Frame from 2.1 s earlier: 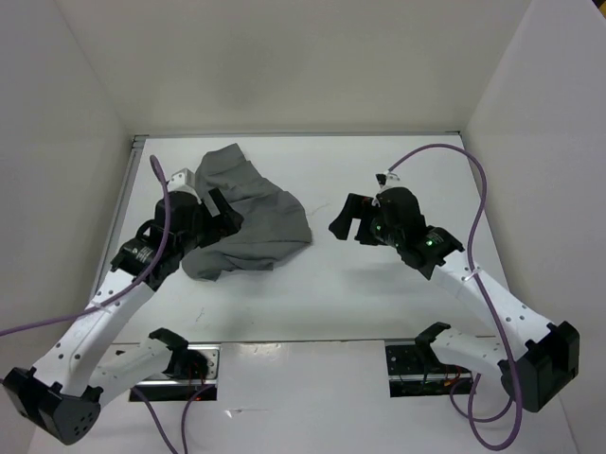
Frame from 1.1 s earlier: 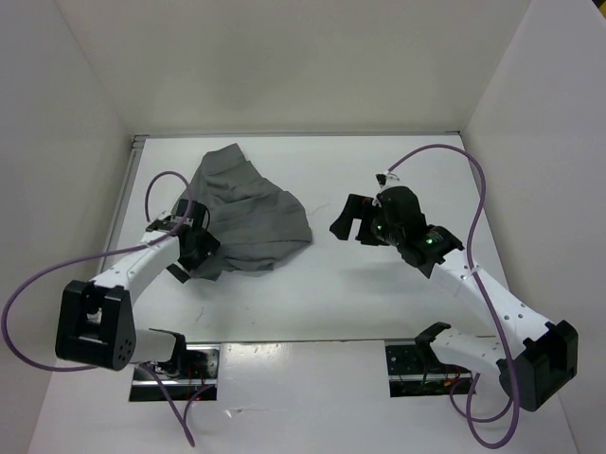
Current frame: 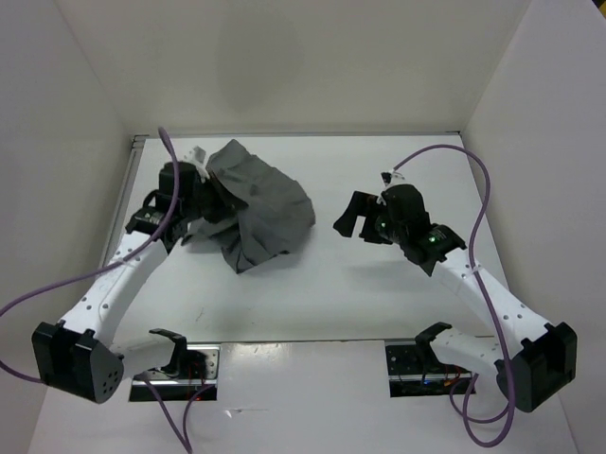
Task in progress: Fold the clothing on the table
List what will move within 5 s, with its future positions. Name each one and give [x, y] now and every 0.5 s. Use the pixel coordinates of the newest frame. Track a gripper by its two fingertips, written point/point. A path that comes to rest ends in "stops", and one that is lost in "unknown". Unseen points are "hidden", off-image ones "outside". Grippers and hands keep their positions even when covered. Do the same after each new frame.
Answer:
grey pleated skirt: [254, 208] [275, 237] [274, 237] [282, 239] [296, 241] [300, 242] [299, 238] [298, 235] [297, 234] [296, 228] [297, 205]
robot's left gripper: [247, 204]/[247, 204] [264, 240]/[282, 236] [254, 226]/[254, 226] [268, 257]/[268, 257] [288, 249]/[288, 249] [293, 238]/[293, 238] [288, 237]/[288, 237] [281, 212]/[281, 212] [265, 212]/[265, 212] [255, 212]/[255, 212] [254, 223]/[254, 223]
robot's right gripper: [336, 224]/[363, 229] [326, 225]/[351, 231] [326, 262]/[326, 262] [343, 200]/[343, 200] [327, 207]/[329, 207] [333, 257]/[335, 258] [346, 198]/[361, 201] [316, 240]/[330, 245] [310, 268]/[325, 274] [321, 255]/[321, 255] [331, 176]/[331, 176]

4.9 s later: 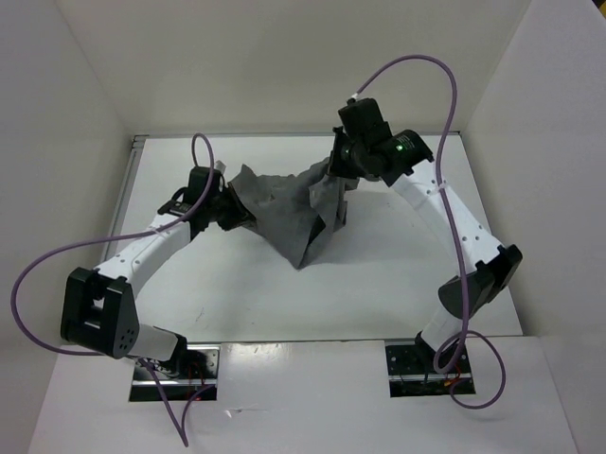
grey pleated skirt: [296, 205] [302, 204] [309, 200] [317, 196] [315, 196] [312, 197] [311, 199] [324, 211] [334, 218] [330, 217] [320, 216]
robot's left gripper: [254, 218]/[254, 218] [255, 234]/[255, 234] [251, 229]/[251, 229] [264, 237]/[264, 237] [277, 248]/[277, 248] [277, 248]/[277, 248] [276, 248]/[276, 248] [271, 254]/[271, 254] [272, 255]/[283, 249] [291, 240]/[291, 240] [240, 206]/[240, 206]
robot's right gripper: [328, 171]/[328, 171] [295, 166]/[295, 166] [361, 133]/[361, 133] [386, 215]/[401, 221] [370, 232]/[385, 237] [368, 237]/[368, 237] [337, 178]/[337, 178] [392, 258]/[392, 258] [396, 254]/[396, 254] [391, 254]/[391, 254] [352, 241]/[352, 241]

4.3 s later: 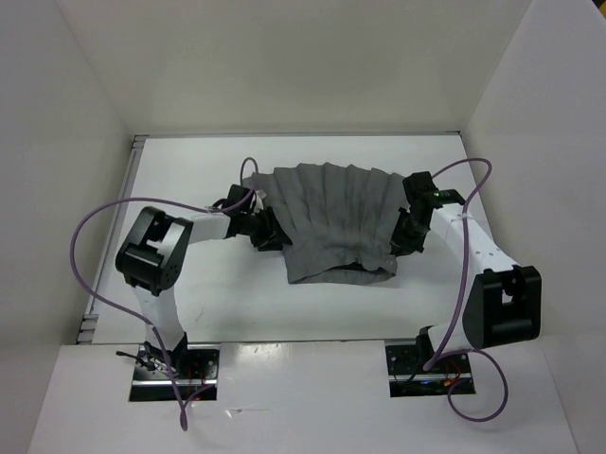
grey pleated skirt: [334, 218] [324, 216] [314, 215] [306, 214] [306, 214] [306, 214] [306, 215] [304, 226] stops
robot's left gripper: [284, 248]/[291, 243] [249, 214]/[249, 214] [237, 224]/[250, 212] [240, 236]/[254, 225] [239, 241]/[254, 231] [240, 240]/[255, 230] [240, 241]/[254, 230] [238, 247]/[253, 236] stops
robot's right gripper: [393, 255]/[393, 255] [360, 246]/[360, 246] [361, 256]/[361, 256] [340, 232]/[349, 231] [321, 271]/[334, 262] [329, 260]/[333, 258] [332, 252]/[332, 252] [334, 275]/[340, 272] [363, 268]/[381, 271] [346, 275]/[362, 280] [351, 286]/[367, 291]

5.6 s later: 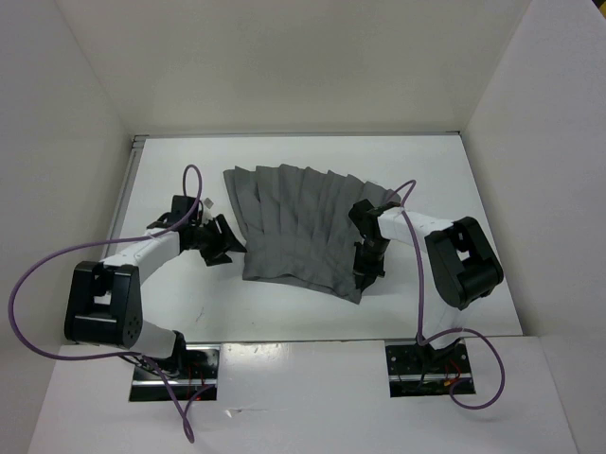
grey pleated skirt: [304, 227] [304, 227] [305, 220] [309, 206] [331, 206] [331, 208] [335, 206] [330, 207] [326, 209] stops
robot's left gripper: [232, 260]/[245, 250] [240, 275]/[242, 273] [250, 272]/[253, 270] [245, 236]/[245, 236] [231, 249]/[231, 249] [257, 254]/[261, 252] [287, 256]/[290, 254] [301, 255]/[301, 255] [269, 244]/[269, 244] [270, 253]/[270, 253] [257, 256]/[257, 256]
robot's right gripper: [359, 291]/[359, 291] [359, 291]/[359, 291] [359, 290]/[359, 290] [368, 253]/[368, 253] [391, 254]/[393, 255] [393, 252]/[404, 257] [393, 250]/[405, 255] [391, 248]/[405, 254] [384, 249]/[399, 256] [380, 262]/[385, 264] [391, 256]/[391, 256]

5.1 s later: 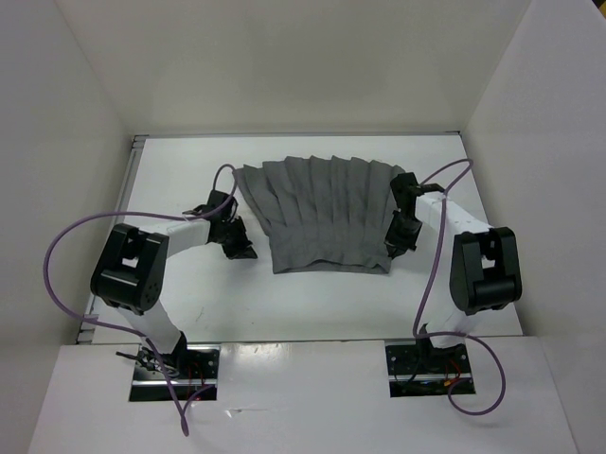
grey pleated skirt: [325, 211] [325, 211] [327, 211] [318, 166] [308, 178] [301, 237] [298, 211] [296, 190] [292, 209] [289, 228] [284, 212]
robot's left gripper: [256, 256]/[256, 256] [265, 262]/[279, 254] [287, 262]/[287, 262] [256, 161]/[256, 161] [255, 201]/[255, 201] [246, 279]/[246, 279] [245, 242]/[245, 242] [237, 149]/[237, 149] [249, 269]/[249, 269] [247, 281]/[247, 281] [231, 241]/[231, 241]
robot's right gripper: [392, 257]/[392, 257] [391, 258]/[391, 258] [390, 257]/[390, 257] [385, 159]/[385, 159] [376, 188]/[376, 188] [367, 282]/[367, 282] [361, 237]/[361, 237] [374, 143]/[374, 143] [367, 266]/[367, 266] [360, 284]/[360, 284] [351, 220]/[351, 220]

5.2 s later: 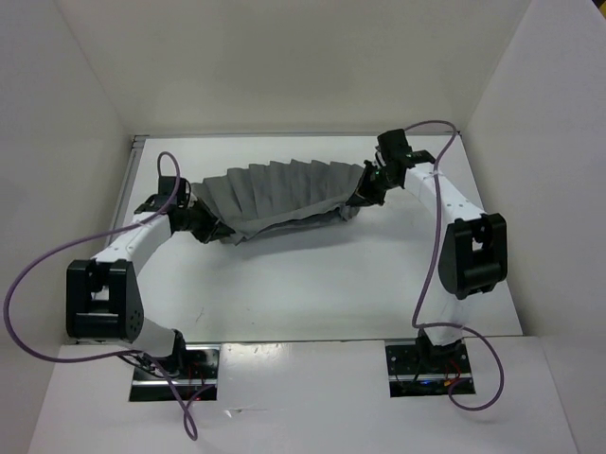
grey pleated skirt: [281, 197] [285, 217] [294, 256] [295, 253] [296, 247] [296, 240] [296, 232] stops
robot's left gripper: [233, 232]/[233, 232] [229, 246]/[229, 246] [230, 244]/[230, 244] [228, 243]/[236, 232] [207, 208]/[220, 193] [219, 252]/[222, 247] [229, 221]/[230, 219] [222, 214]/[223, 212] [222, 218]/[224, 217] [223, 228]/[225, 226] [224, 227]/[225, 226]
robot's right gripper: [349, 204]/[349, 204] [369, 248]/[369, 248] [355, 233]/[355, 233] [355, 224]/[365, 229] [373, 188]/[391, 196] [375, 261]/[378, 262] [370, 214]/[377, 216] [353, 219]/[365, 224] [343, 235]/[354, 239] [351, 232]/[363, 235] [347, 233]/[347, 233]

